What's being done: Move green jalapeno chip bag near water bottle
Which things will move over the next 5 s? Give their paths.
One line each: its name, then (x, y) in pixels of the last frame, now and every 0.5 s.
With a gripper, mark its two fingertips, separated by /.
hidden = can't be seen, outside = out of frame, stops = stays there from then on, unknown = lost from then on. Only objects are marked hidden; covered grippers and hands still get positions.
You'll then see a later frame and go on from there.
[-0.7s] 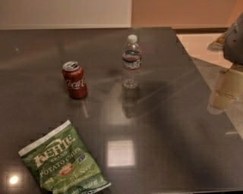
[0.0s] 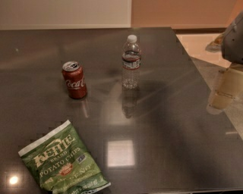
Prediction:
green jalapeno chip bag: (64, 164) (64, 164) (64, 164) (64, 164) (64, 164) (64, 164) (64, 164) (64, 164) (61, 166) (63, 161) (78, 142)
robot gripper: (207, 49)/(212, 111) (175, 59)/(188, 119) (150, 74)/(165, 136) (131, 89)/(146, 159) (113, 104)/(125, 180) (96, 118)/(108, 192) (89, 126)/(99, 192) (84, 134)/(92, 192) (81, 143)/(84, 192) (83, 148)/(82, 184) (93, 139)/(92, 158)

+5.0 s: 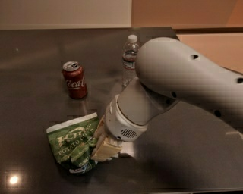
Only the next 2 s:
green jalapeno chip bag: (78, 142) (98, 119) (118, 95) (127, 92) (133, 90)
robot gripper: (93, 139)/(92, 158) (112, 115)/(110, 132) (131, 91)/(128, 107) (140, 89)/(136, 104) (144, 89)/(141, 101)

